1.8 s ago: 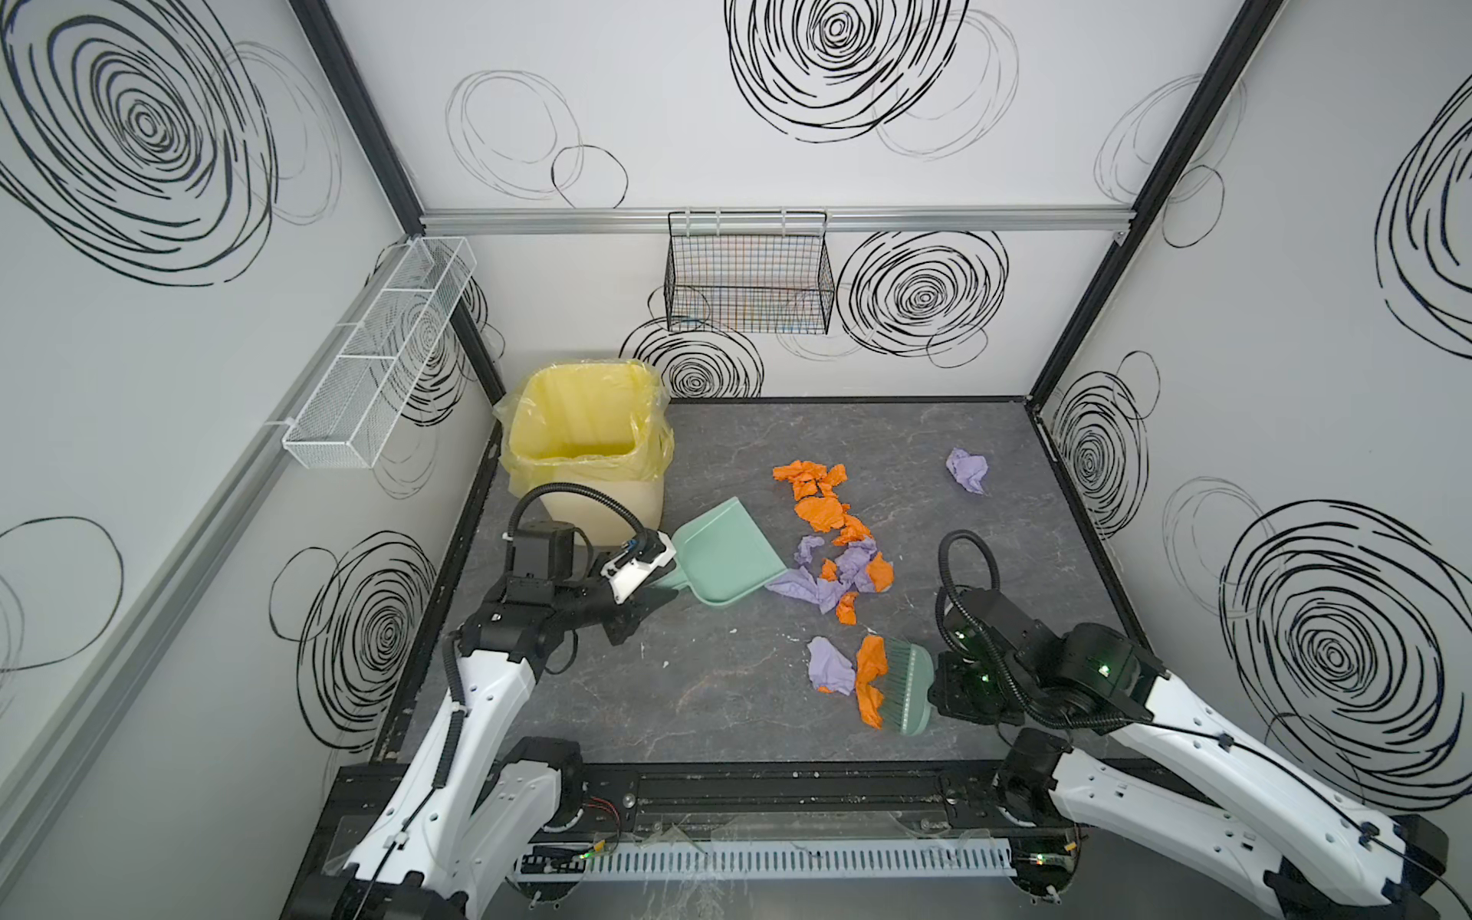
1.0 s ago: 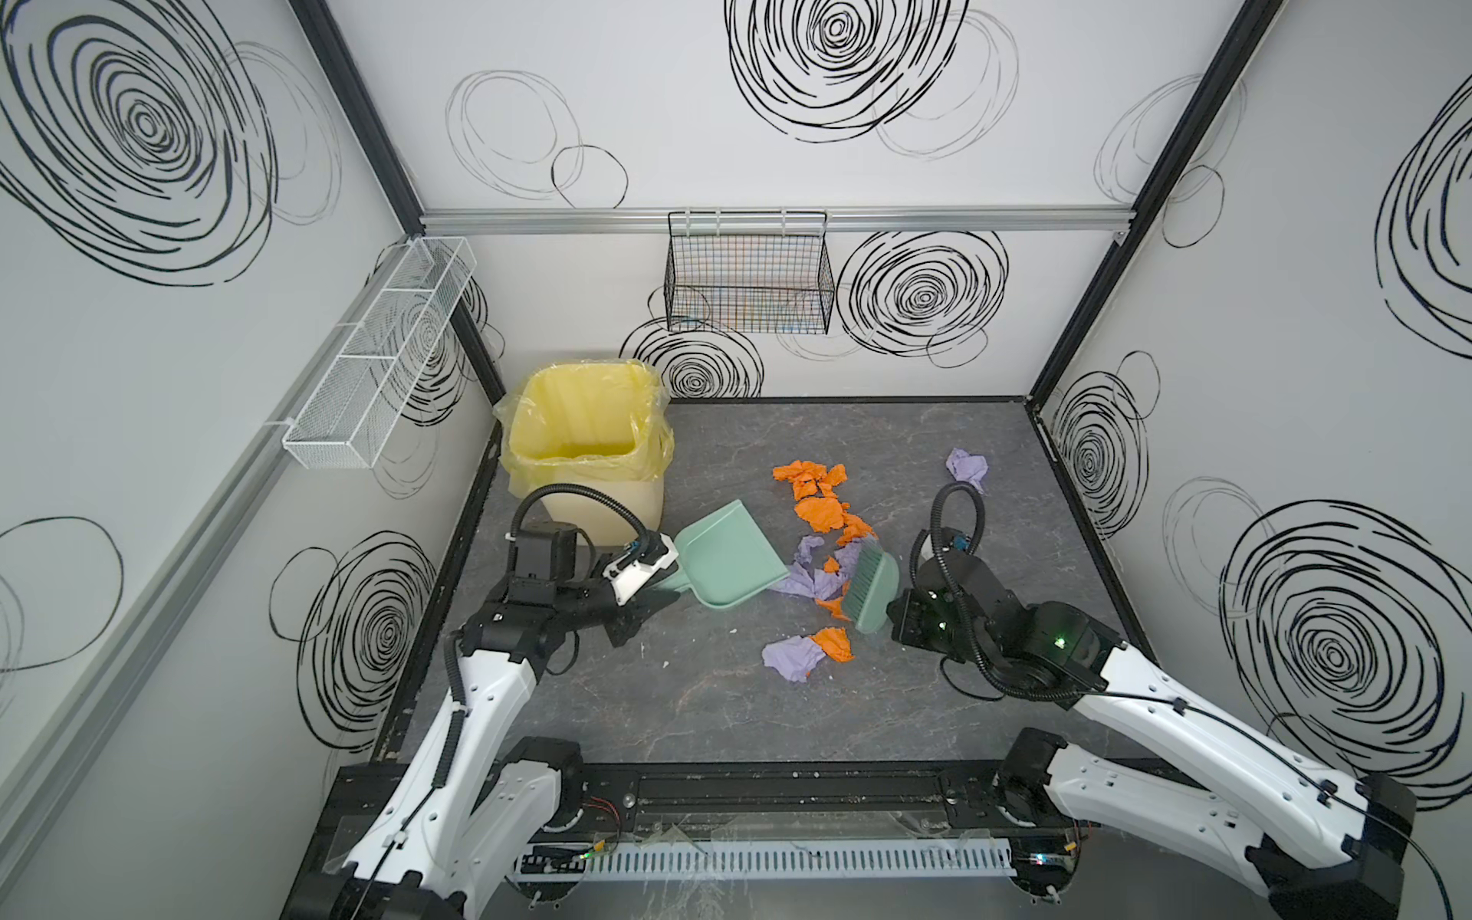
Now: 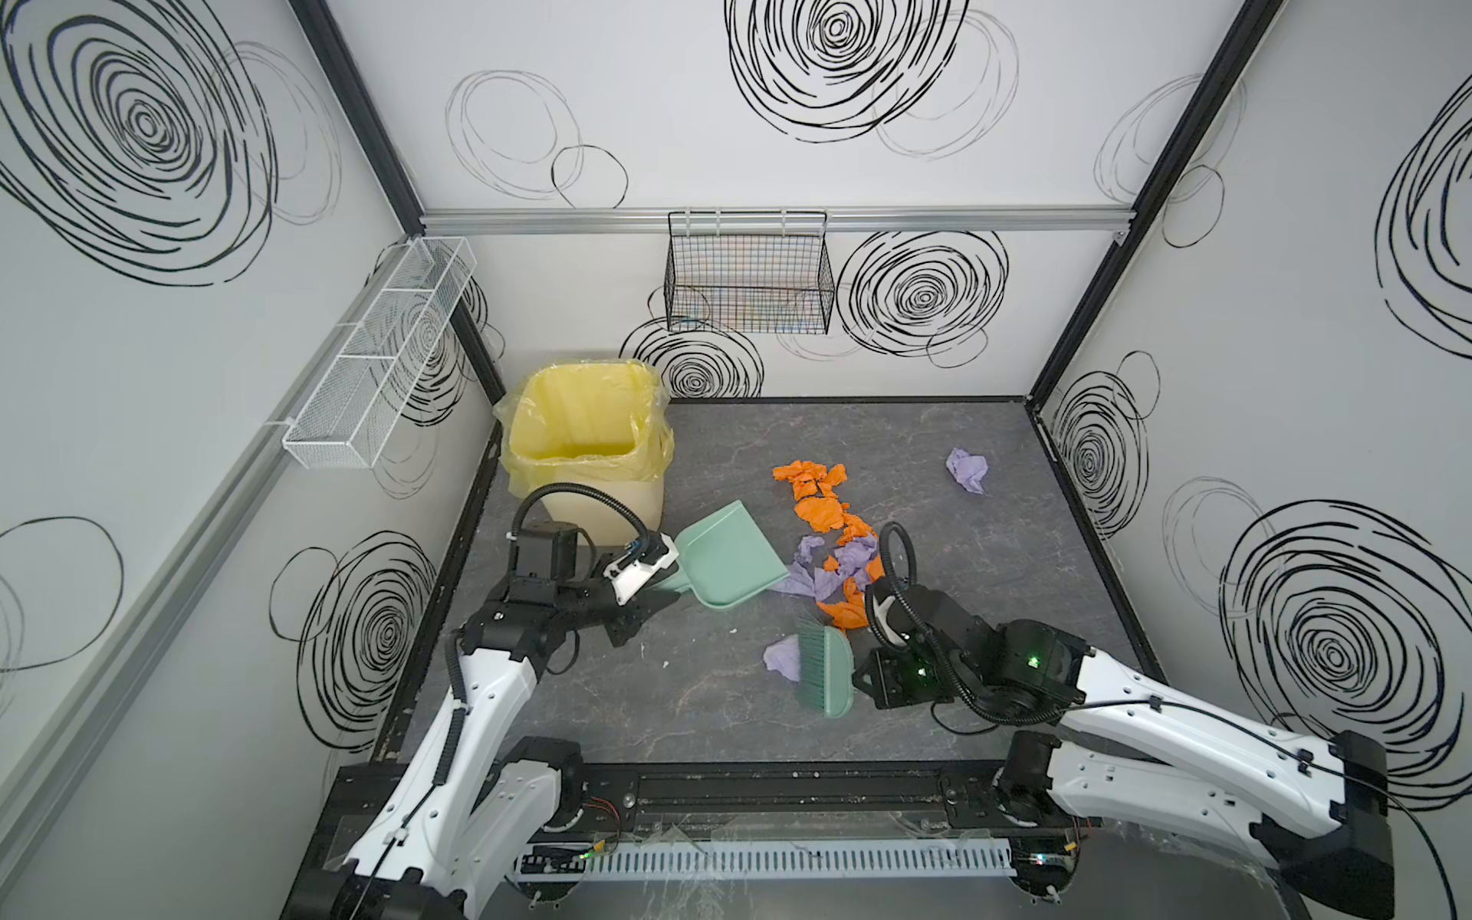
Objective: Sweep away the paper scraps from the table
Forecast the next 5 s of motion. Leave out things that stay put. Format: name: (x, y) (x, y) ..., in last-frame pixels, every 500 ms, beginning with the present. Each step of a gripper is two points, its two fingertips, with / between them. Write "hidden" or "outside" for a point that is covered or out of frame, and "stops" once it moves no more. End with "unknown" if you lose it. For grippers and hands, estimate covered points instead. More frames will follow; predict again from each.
green dustpan: (720, 559) (720, 560) (716, 582) (712, 612) (719, 620) (730, 607) (741, 600) (752, 602) (757, 601) (754, 603) (747, 619)
green hand brush: (833, 672) (862, 619) (893, 561) (918, 523) (922, 536) (899, 558) (855, 569) (819, 578) (799, 583) (833, 587) (894, 598)
purple paper scrap: (787, 658) (821, 626) (818, 627) (817, 628) (817, 628) (817, 628) (822, 630) (831, 634) stops
purple paper scrap: (803, 582) (800, 584) (797, 583) (796, 582) (796, 582) (796, 582) (797, 590) (775, 606) (763, 612) (757, 616) (744, 636)
purple paper scrap: (853, 559) (853, 557) (855, 557) (856, 557) (856, 557) (842, 562) (822, 585) (798, 593) (786, 597) (784, 595) (777, 610)
purple paper scrap: (807, 550) (807, 550) (807, 550) (807, 550) (807, 550) (807, 550) (803, 550) hidden hidden (766, 531) (763, 531)
orange paper scrap: (844, 609) (858, 603) (861, 603) (862, 603) (862, 603) (861, 605) (858, 627) (865, 641) stops
orange paper scrap: (874, 573) (874, 575) (874, 579) (874, 582) (874, 582) (870, 587) (861, 606) (875, 620) stops
orange paper scrap: (830, 563) (830, 563) (830, 563) (830, 563) (830, 563) (830, 563) (819, 575) hidden hidden (757, 607) (748, 627)
orange paper scrap: (851, 531) (851, 531) (851, 531) (851, 531) (851, 531) hidden hidden hidden hidden (761, 566) (755, 584)
robot's left gripper: (669, 581)/(676, 595) (669, 581)/(676, 595) (667, 582)/(675, 597) (657, 623)/(662, 638) (669, 626)/(672, 641) (679, 612)/(682, 627) (694, 599)/(697, 614) (708, 597)/(712, 612) (711, 594)/(715, 609) (708, 592)/(712, 607) (693, 617)/(696, 632)
robot's right gripper: (856, 680)/(859, 679) (877, 630)/(881, 630) (884, 567)/(888, 567) (945, 535)/(949, 535) (937, 538)/(940, 537) (901, 552)/(904, 551) (859, 562)/(862, 561) (805, 566)/(809, 564) (794, 576)/(798, 574) (827, 578)/(831, 576) (910, 589)/(914, 588)

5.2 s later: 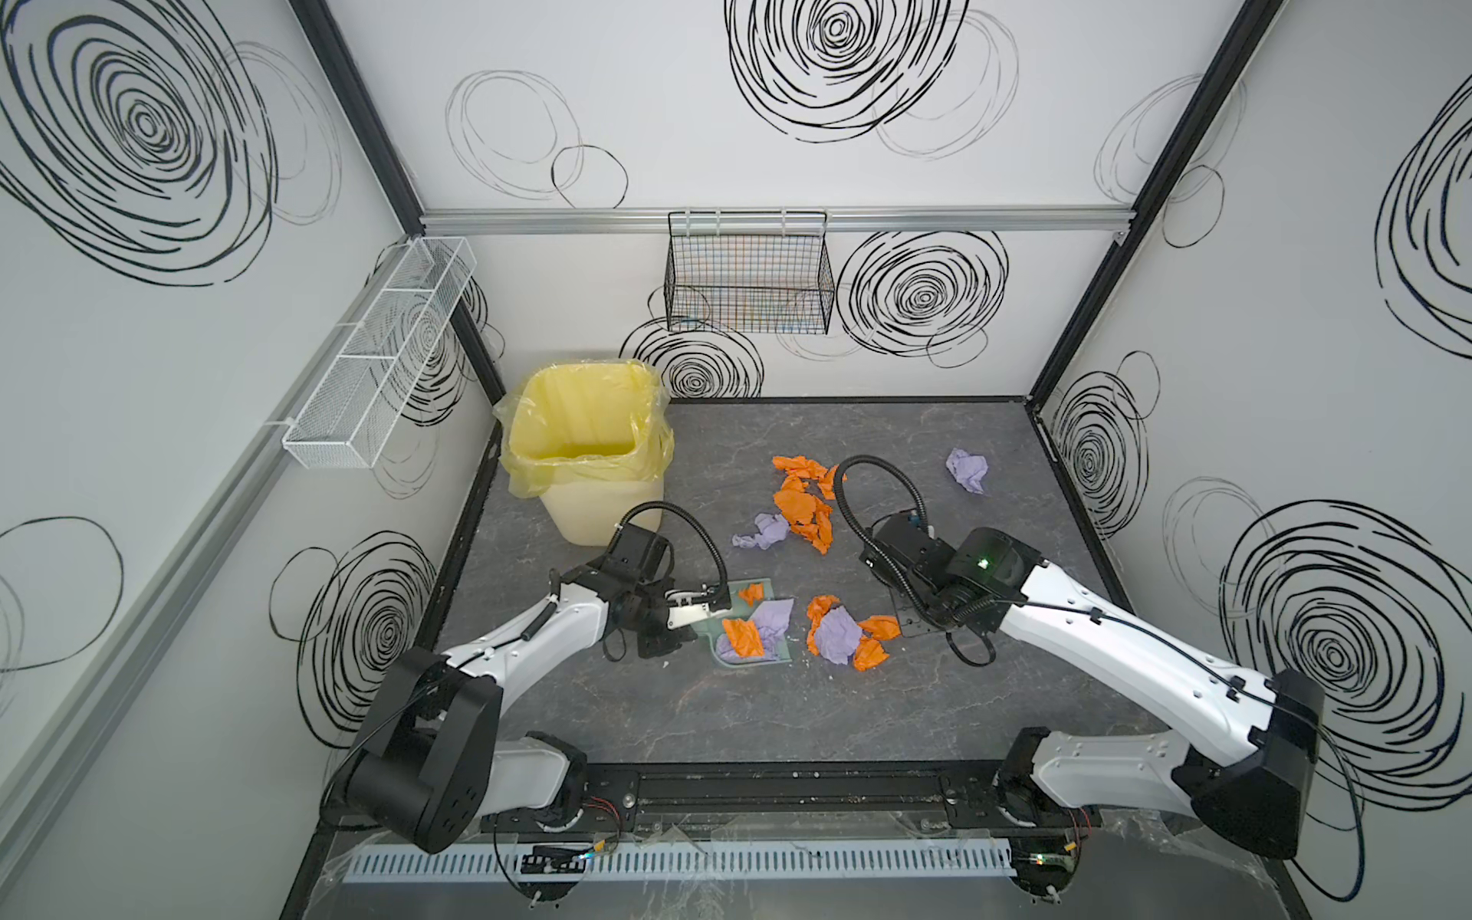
green dustpan: (745, 626) (754, 631) (770, 635) (777, 636) (782, 637) (791, 629) (793, 626) (794, 617) (792, 591) (789, 563) (729, 469)
green hand brush: (915, 603) (897, 624) (865, 638) (846, 636) (838, 628) (837, 609) (876, 573) (895, 564) (907, 577) (909, 584) (904, 591)
purple paper scrap: (837, 635) (829, 639) (815, 645) (797, 650) (787, 657) (791, 647) (795, 644) (796, 636) (794, 610) (789, 584) (734, 490)
purple paper scrap: (738, 644) (744, 648) (757, 651) (766, 646) (766, 638) (764, 626) (766, 626) (765, 617) (762, 592) (757, 566) (692, 474)
purple paper scrap: (773, 619) (780, 628) (793, 630) (791, 632) (791, 637) (795, 629) (800, 626) (800, 617) (799, 591) (794, 563) (736, 472)
orange paper scrap: (869, 649) (860, 653) (844, 659) (826, 664) (821, 667) (828, 656) (852, 647) stops
orange paper scrap: (819, 619) (813, 616) (803, 612) (793, 610) (789, 607) (785, 605) stops
orange paper scrap: (881, 628) hidden hidden hidden (791, 589) (793, 582) (800, 578) (800, 577) hidden hidden (814, 563)
orange paper scrap: (743, 637) (750, 644) (762, 647) (758, 655) (746, 668) stops
orange paper scrap: (752, 593) (764, 601) (778, 605) (781, 605) (784, 601) (786, 594) (787, 591) (786, 586) (782, 566) (775, 538) (713, 451)
robot's left gripper: (690, 621)/(692, 637) (700, 626)/(700, 642) (716, 626)/(716, 642) (730, 628)/(731, 643) (734, 631)/(734, 646) (740, 623)/(740, 638) (743, 618)/(743, 633) (741, 618)/(742, 633) (743, 582)/(743, 598) (730, 559)/(732, 576) (669, 472)/(671, 488)
robot's right gripper: (925, 602)/(929, 601) (921, 639)/(926, 638) (867, 642)/(871, 641) (828, 639)/(832, 638) (833, 634)/(837, 632) (852, 615)/(856, 614) (890, 590)/(894, 589) (909, 585)/(913, 586) (920, 595)/(925, 596) stops

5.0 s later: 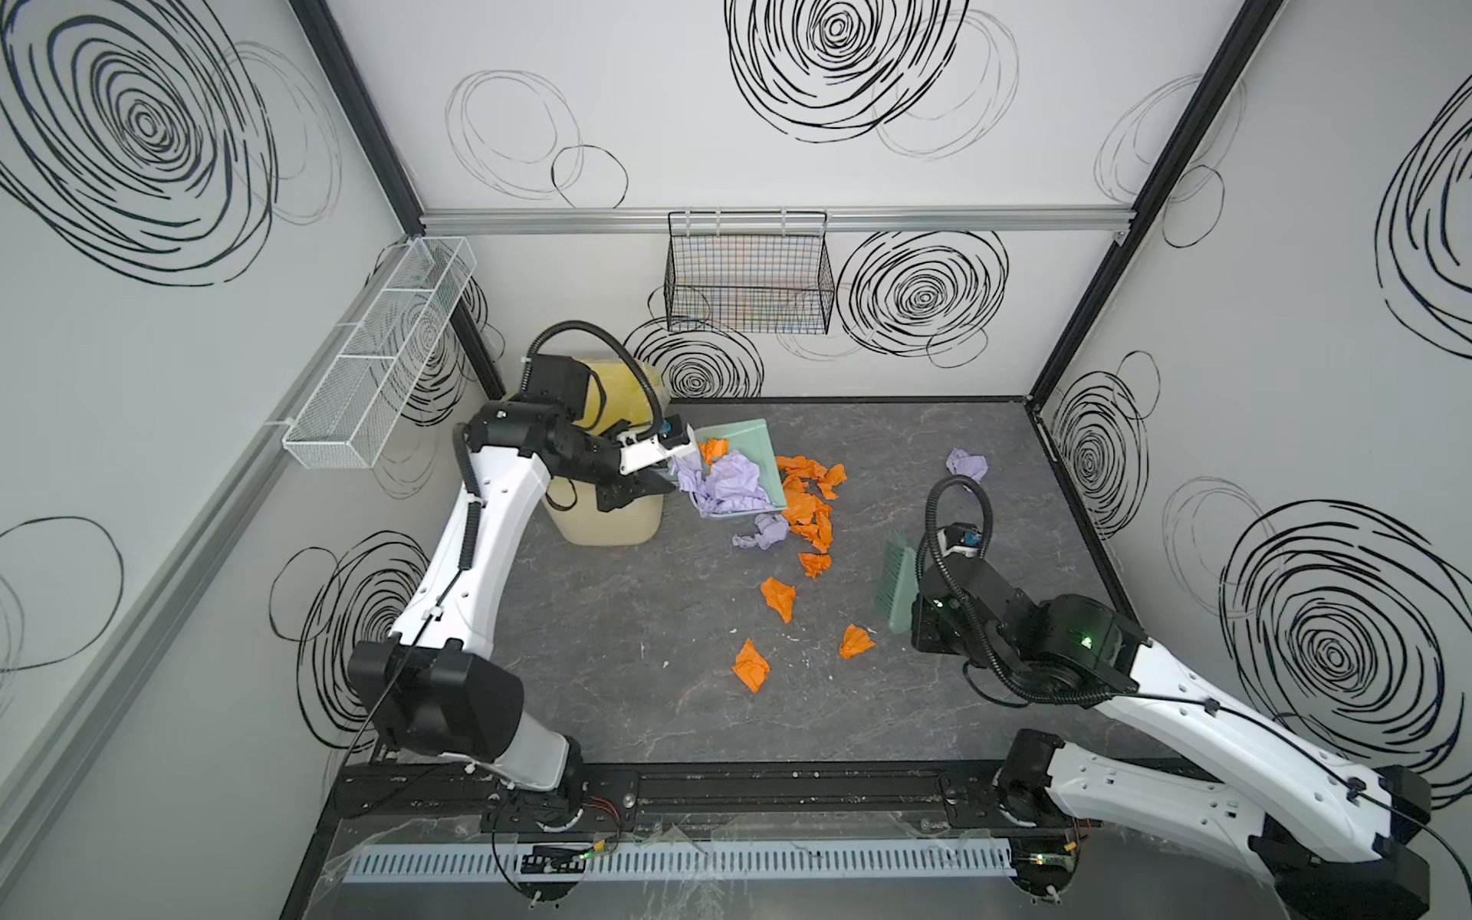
green dustpan: (729, 469) (637, 402) (574, 395) (551, 402) (537, 365) (576, 380) (613, 448) (648, 518) (681, 580) stops
green hand brush: (904, 591) (902, 593) (896, 595) (889, 594) (881, 583) (834, 482) (833, 488) (835, 502) (844, 522) (840, 523) (795, 513)
purple paper scrap: (734, 490) (646, 421) (583, 413) (601, 434) hidden hidden hidden hidden hidden hidden hidden
purple paper scrap: (692, 474) (598, 409) (544, 406) (575, 427) hidden hidden hidden hidden hidden hidden hidden
purple paper scrap: (736, 472) (646, 402) (581, 399) (604, 427) hidden hidden hidden hidden hidden hidden hidden
orange paper scrap: (814, 563) (814, 563) (814, 563) (814, 563) (814, 563) (814, 563) (821, 575) (829, 587) (838, 604) (848, 624) (849, 626)
orange paper scrap: (713, 451) (619, 391) (556, 391) (591, 408) hidden hidden hidden hidden hidden hidden hidden
orange paper scrap: (805, 513) (805, 513) (805, 513) (805, 513) (805, 513) (805, 517) (814, 533) (824, 549) (839, 570) (859, 592) (860, 593)
orange paper scrap: (807, 472) (807, 472) (807, 472) (807, 472) (807, 472) (807, 472) (828, 479) (850, 487) (875, 500) (883, 529) (877, 541)
robot's left gripper: (669, 472)/(671, 488) (578, 415)/(583, 430) (501, 402)/(509, 417) (508, 390)/(509, 408) (487, 363)/(487, 382) (503, 373)/(509, 394) (594, 551)/(599, 569) (610, 589)/(614, 606) (626, 583)/(629, 600) stops
robot's right gripper: (918, 605)/(922, 606) (915, 609)/(919, 609) (912, 610)/(916, 610) (902, 607)/(906, 607) (900, 602)/(903, 603) (846, 498)/(849, 499) (793, 427)/(795, 429) (807, 473)/(808, 475) (858, 537)/(860, 539) (891, 543)/(892, 545) (790, 512)/(792, 513)

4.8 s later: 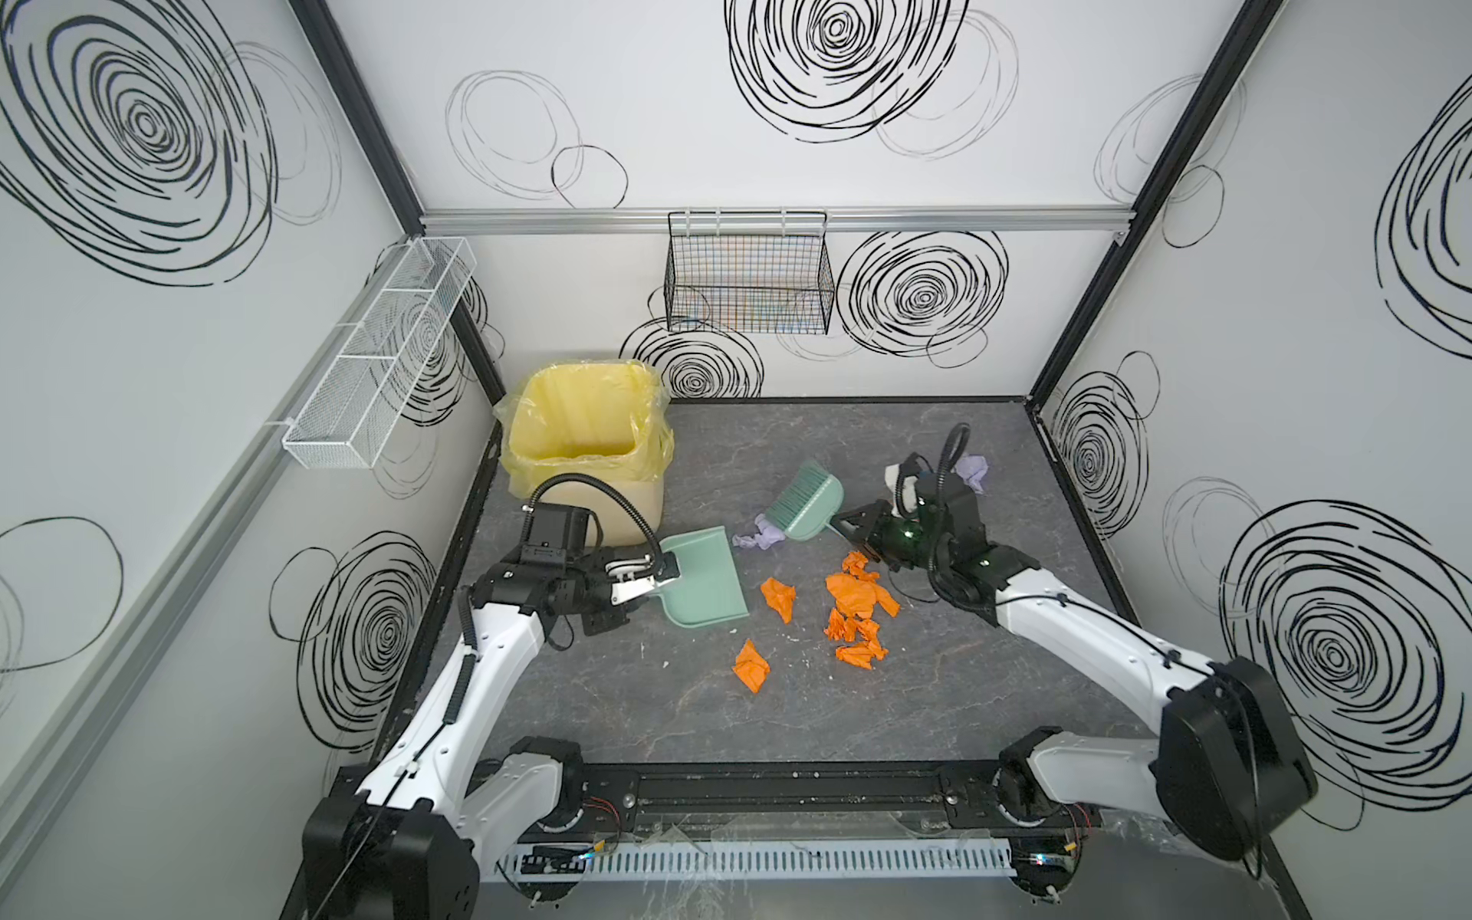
green hand brush: (812, 504) (761, 530) (800, 558) (811, 567) (775, 628) (793, 618) (828, 563) (897, 495) (998, 423) (956, 440) (912, 489)
purple paper scrap: (761, 531) hidden (819, 538) (837, 544) (826, 550) (826, 550) (828, 546) stops
orange paper scrap: (780, 598) (780, 598) (800, 608) (821, 609) (823, 598) (825, 594) stops
orange paper scrap: (750, 667) (750, 667) (750, 667) (750, 667) (750, 667) (770, 630) (824, 607) (860, 593) stops
robot's left gripper: (640, 582)/(643, 598) (621, 583)/(626, 600) (625, 585)/(629, 601) (627, 586)/(631, 602) (627, 585)/(631, 601) (627, 585)/(631, 601) (630, 590)/(635, 606) (655, 595)/(658, 611) stops
robot's right gripper: (832, 521)/(834, 523) (771, 535)/(773, 537) (815, 569)/(817, 571) (845, 577)/(847, 578) (804, 636)/(807, 636) (812, 633)/(815, 633) (855, 573)/(858, 573) (915, 509)/(919, 509) (998, 438)/(1001, 437) (966, 437)/(968, 436) (935, 494)/(938, 492)

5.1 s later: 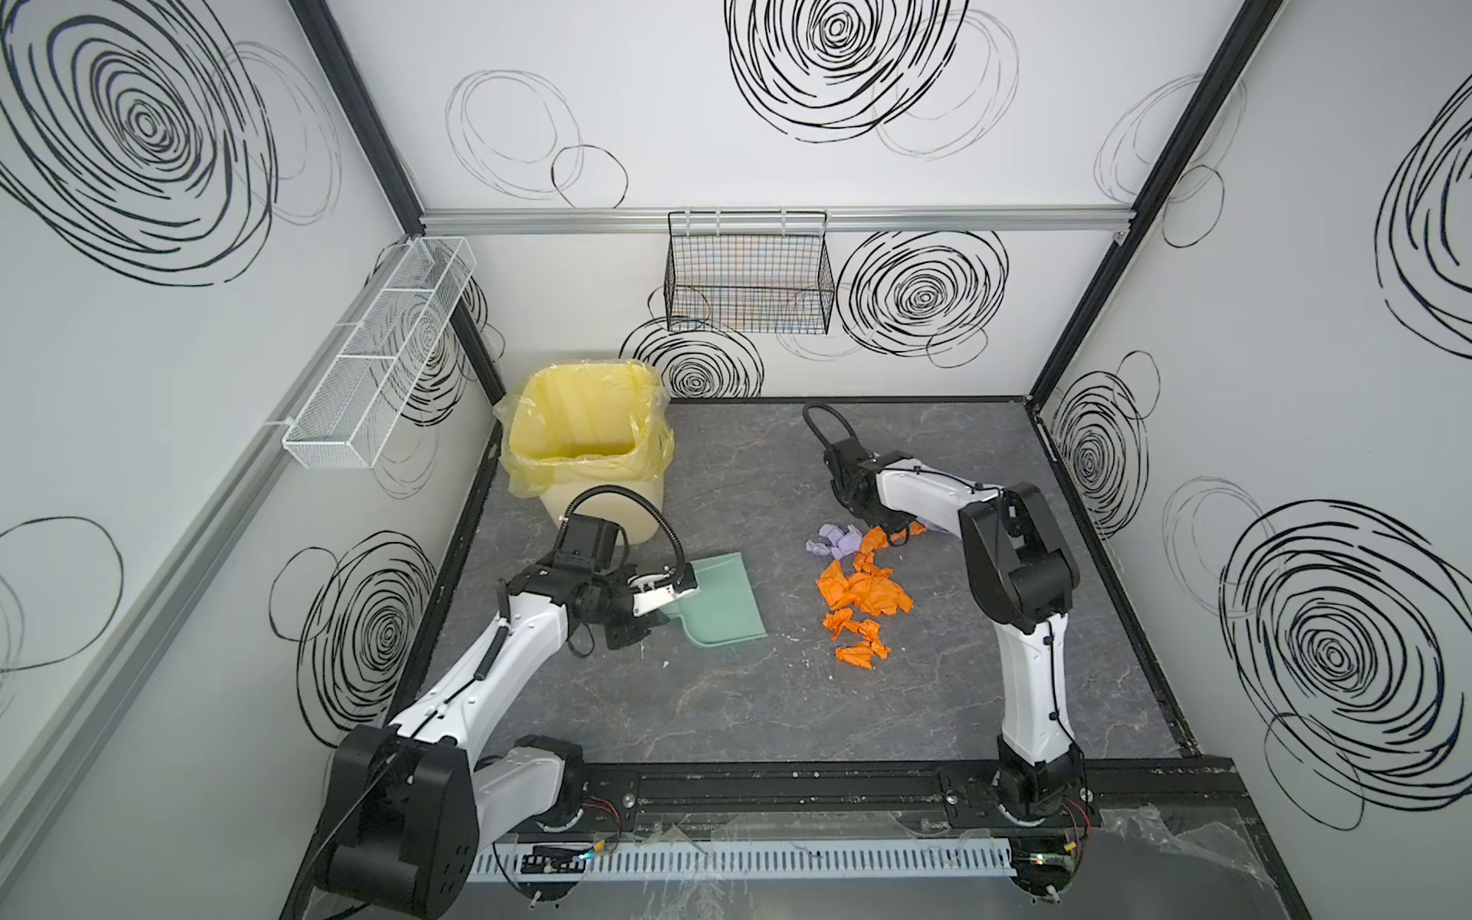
green dustpan: (715, 600) (720, 600) (731, 618) (749, 647) (759, 651) (772, 646) (789, 655) (791, 655) (796, 651) stops
green hand brush: (904, 499) (901, 526) (911, 545) (925, 550) (929, 557) (928, 558) (925, 561) (876, 584) (844, 612) (837, 600) (867, 577)
purple paper scrap: (835, 540) (812, 543) (798, 545) (798, 545) (798, 545) (798, 545) (798, 545) (764, 540) stops
purple paper scrap: hidden hidden (902, 561) hidden hidden hidden hidden hidden (837, 543) hidden (839, 540)
orange paper scrap: (860, 653) (860, 653) (860, 653) (860, 653) (860, 653) (860, 653) (860, 653) (856, 655) (862, 662) (830, 662) (837, 642)
orange paper scrap: (833, 586) (827, 594) (823, 598) (823, 598) (823, 598) (823, 598) (826, 600) (821, 612) (798, 637) (784, 642) (782, 642)
orange paper scrap: (849, 623) (847, 626) (846, 628) (846, 628) (846, 628) (846, 628) (846, 628) (844, 639) (828, 658) (800, 660) (796, 658)
orange paper scrap: (860, 593) (857, 601) (856, 605) (856, 605) (856, 605) (856, 605) (856, 605) (846, 621) (817, 644) (800, 639) (800, 637)
orange paper scrap: (879, 593) (879, 598) (879, 600) (879, 600) (879, 600) (879, 600) (879, 600) (865, 621) (823, 635) (807, 630) (807, 626)
orange paper scrap: (886, 540) (864, 552) (851, 559) (851, 559) (851, 559) (851, 559) (849, 559) (817, 573) (798, 554) stops
robot's left gripper: (661, 604)/(664, 620) (668, 605)/(672, 621) (681, 605)/(683, 621) (691, 644)/(694, 660) (707, 650)/(712, 666) (722, 639)/(728, 654) (735, 651)/(740, 666) stops
robot's right gripper: (922, 501)/(924, 499) (882, 530)/(884, 527) (932, 536)/(935, 534) (930, 541)/(933, 540) (930, 547)/(933, 545) (928, 549)/(931, 547) (922, 552)/(926, 550) (879, 574)/(882, 572) (855, 613)/(858, 611) (838, 612)/(842, 610) (874, 584)/(879, 583)

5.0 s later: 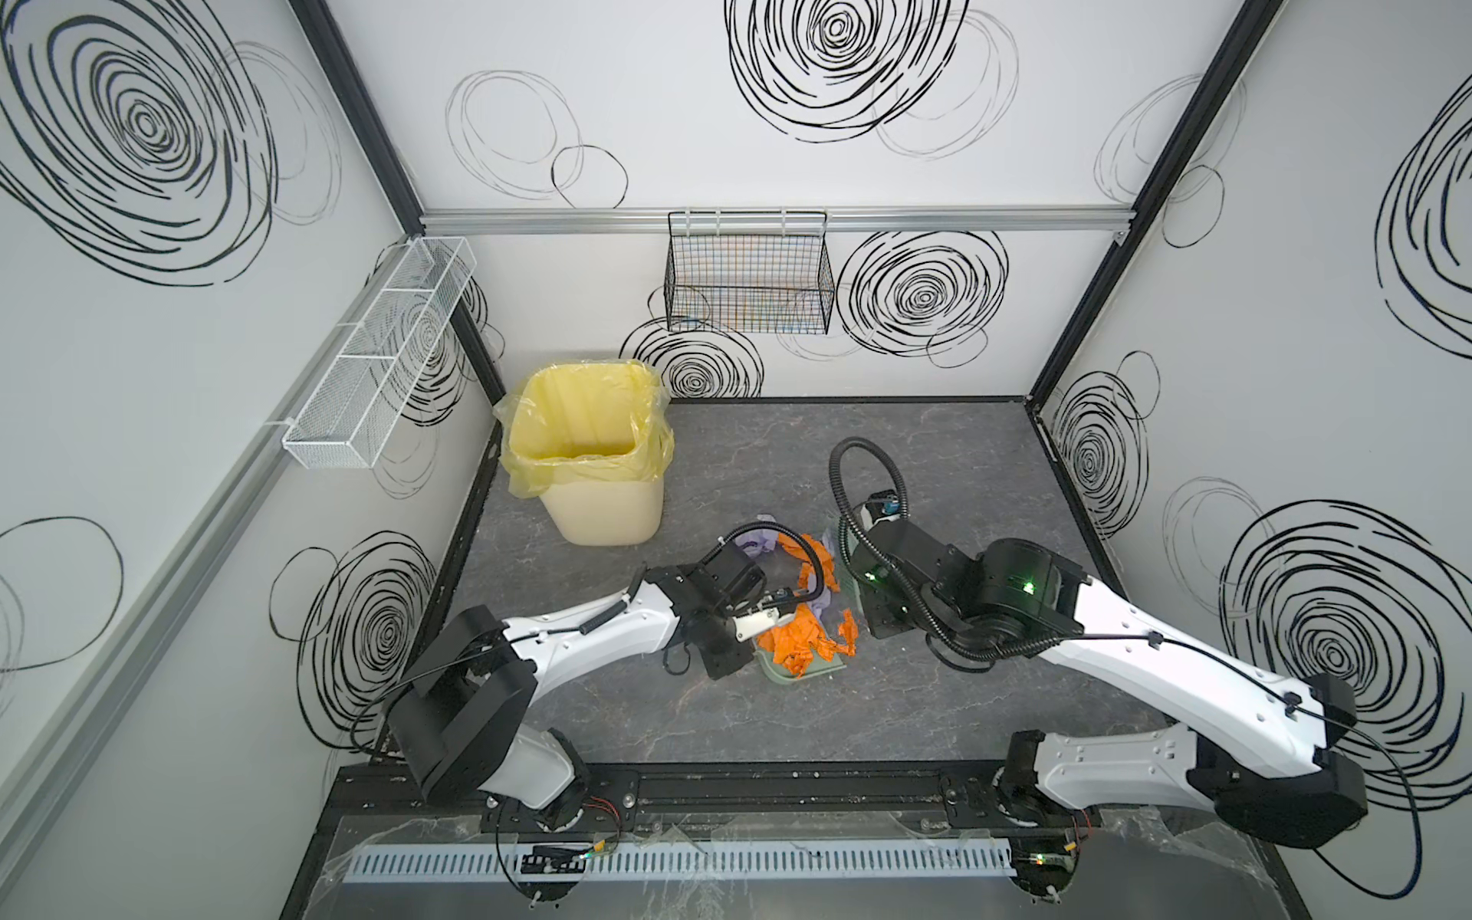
green dustpan: (796, 642) (796, 642) (794, 632) (784, 615) (777, 607) (756, 589) (732, 547) (718, 509) (660, 444) (586, 398) (554, 400)
green hand brush: (867, 577) (838, 583) (818, 584) (827, 592) (853, 605) (872, 561) (891, 541) (904, 543) (913, 547) (913, 559) (911, 561)
orange paper scrap: (837, 642) (831, 646) (823, 639) (797, 628) (801, 613) (787, 588) (770, 547) (767, 513) (718, 444) (630, 393) (593, 419)
orange paper scrap: (782, 642) (782, 640) (778, 630) (766, 615) (760, 607) (738, 590) (713, 549) (700, 507) (644, 442) (563, 398) (538, 409)
orange paper scrap: (796, 658) (796, 658) (794, 650) (784, 634) (782, 624) (761, 605) (734, 569) (718, 536) (667, 472) (593, 421) (557, 428)
orange paper scrap: (800, 637) (800, 637) (797, 635) (783, 615) (778, 603) (758, 585) (732, 545) (718, 507) (665, 442) (589, 398) (559, 407)
orange paper scrap: (807, 626) (807, 628) (802, 624) (789, 603) (785, 590) (766, 570) (742, 529) (729, 487) (676, 421) (600, 377) (570, 389)
robot's left gripper: (738, 643)/(744, 658) (740, 643)/(746, 657) (741, 639)/(748, 653) (731, 626)/(738, 639) (726, 620)/(734, 632) (702, 610)/(711, 622) (682, 561)/(691, 574) (660, 547)/(670, 561) (604, 483)/(616, 496) (529, 433)/(542, 445) (488, 412)/(497, 428)
robot's right gripper: (874, 584)/(879, 583) (859, 596)/(863, 595) (832, 599)/(835, 598) (840, 608)/(844, 607) (873, 629)/(877, 628) (887, 583)/(891, 582) (922, 554)/(926, 554) (921, 556)/(925, 556) (925, 564)/(929, 564) stops

